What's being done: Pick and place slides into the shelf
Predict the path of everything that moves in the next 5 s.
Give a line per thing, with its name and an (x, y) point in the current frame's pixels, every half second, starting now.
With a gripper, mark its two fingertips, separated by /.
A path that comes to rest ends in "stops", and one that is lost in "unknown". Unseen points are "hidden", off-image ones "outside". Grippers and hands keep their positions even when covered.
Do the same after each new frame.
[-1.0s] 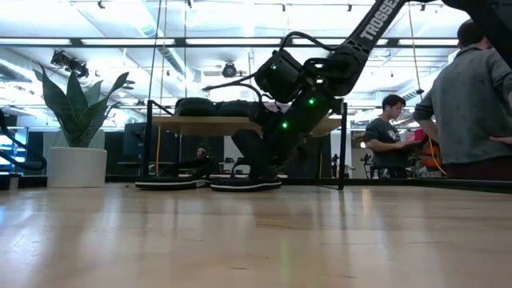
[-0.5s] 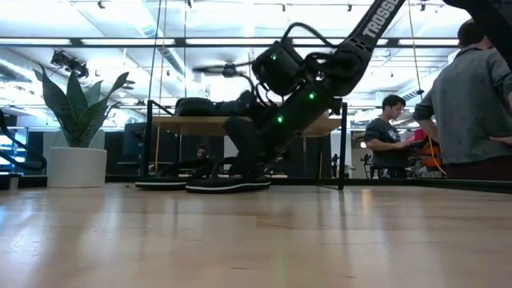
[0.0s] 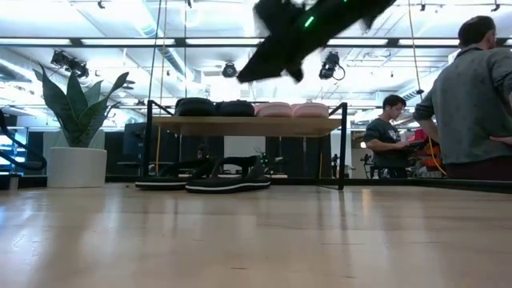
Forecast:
robot's left gripper: outside outside outside outside outside outside outside outside outside (129, 9)/(127, 6) (135, 36)/(133, 32)
robot's right gripper: (232, 84)/(232, 85) outside outside outside outside (451, 5)/(448, 7) (452, 10)/(450, 12) outside outside outside outside

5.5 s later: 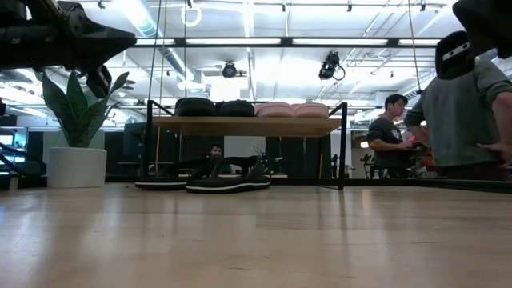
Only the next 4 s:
robot's right gripper: (459, 3)/(457, 5) (460, 20)/(457, 21) stops

